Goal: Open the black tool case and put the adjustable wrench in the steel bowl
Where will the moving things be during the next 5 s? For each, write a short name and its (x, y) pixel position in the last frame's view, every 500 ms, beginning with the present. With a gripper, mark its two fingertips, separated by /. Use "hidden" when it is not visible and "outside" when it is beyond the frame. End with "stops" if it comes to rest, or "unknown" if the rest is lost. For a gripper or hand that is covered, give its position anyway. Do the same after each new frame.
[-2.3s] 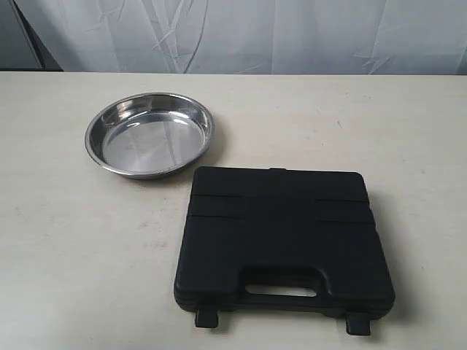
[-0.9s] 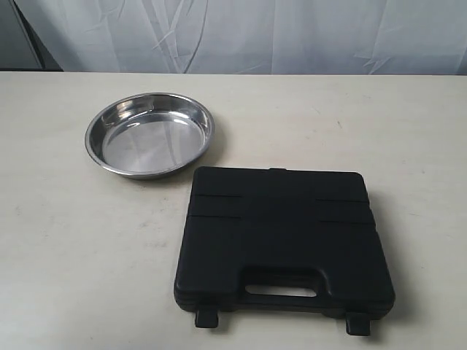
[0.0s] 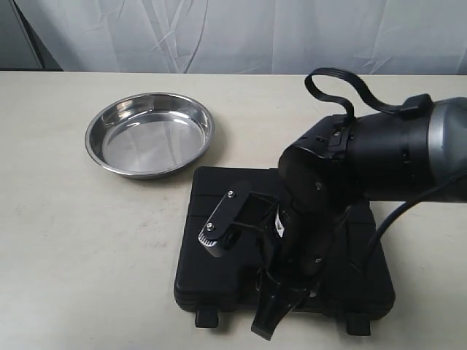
black tool case: (283, 242) (283, 241) (289, 244) (299, 246) (319, 230) (333, 207) (325, 235) (323, 242) stops
adjustable wrench with black handle: hidden hidden hidden hidden (328, 241) (339, 236) hidden hidden hidden hidden hidden
thin clear-handled screwdriver: hidden hidden hidden hidden (273, 212) (287, 199) hidden hidden hidden hidden hidden
robot's right gripper: (275, 306)/(285, 282) (273, 317)/(284, 288) (275, 312)/(284, 290) (283, 293)/(291, 273) (318, 186)/(323, 172) (340, 128)/(343, 118) (356, 74)/(356, 73) (307, 203)/(308, 203) (274, 268)/(294, 244) (277, 291)/(297, 268) (281, 285)/(292, 272)

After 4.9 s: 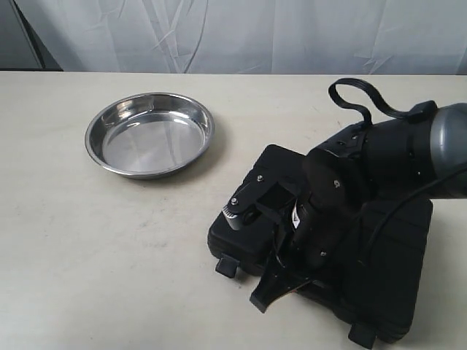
black tool case: (323, 241) (326, 241) (328, 241) (331, 241) (331, 241) (331, 240) (331, 239) (332, 239) (354, 220) (372, 203) (376, 211)
robot's right gripper: (281, 287)/(292, 274) (289, 250)/(299, 236) (379, 89)/(379, 89) (375, 118)/(376, 118) (289, 256)/(304, 240) (284, 285)/(303, 267) (286, 283)/(297, 272) (287, 270)/(298, 259) (340, 172)/(350, 161) (427, 87)/(435, 77) outside

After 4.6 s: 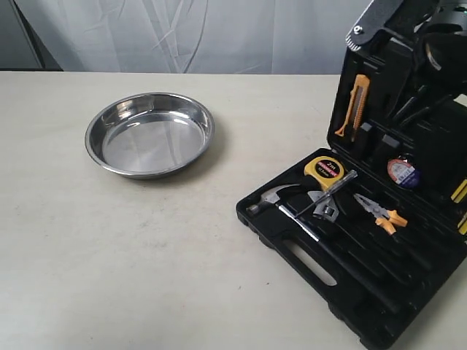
black tool case: (376, 201) (376, 214) (376, 227) stops
adjustable wrench with black handle: (359, 237) (361, 237) (363, 236) (363, 236) (363, 236) (363, 236) (368, 231) (379, 233) (369, 208) (283, 146) (168, 106)
thin clear-handled screwdriver: (328, 192) (330, 192) (333, 192) (333, 192) (333, 192) (331, 192) (342, 182) (334, 183) (328, 187) stops
robot's right gripper: (442, 79)/(451, 68) (425, 87)/(425, 87) (410, 218)/(410, 218) (345, 181)/(345, 181) (340, 225)/(366, 209) (344, 241)/(364, 226) (351, 239)/(364, 230) (357, 229)/(371, 220) (367, 224)/(383, 216) (260, 136)/(273, 131) (154, 105)/(165, 97)

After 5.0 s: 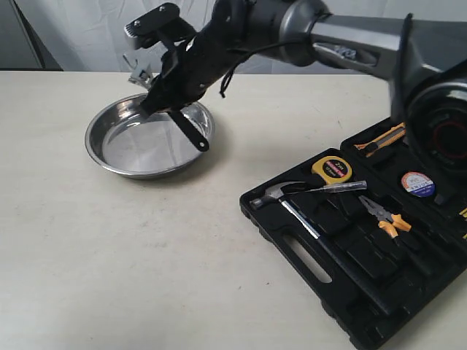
adjustable wrench with black handle: (168, 106) (152, 122) (153, 129) (155, 147) (166, 147) (171, 157) stops
round steel bowl: (150, 135) (150, 135) (153, 138) (165, 147) stops
robot's right gripper: (154, 105)/(165, 97) (138, 122)/(149, 112) (141, 130)/(151, 121) (143, 150)/(153, 141) (153, 150)/(163, 140) (156, 135)/(157, 134) (164, 90)/(164, 90) (260, 173)/(260, 173) (295, 126)/(295, 126) outside outside

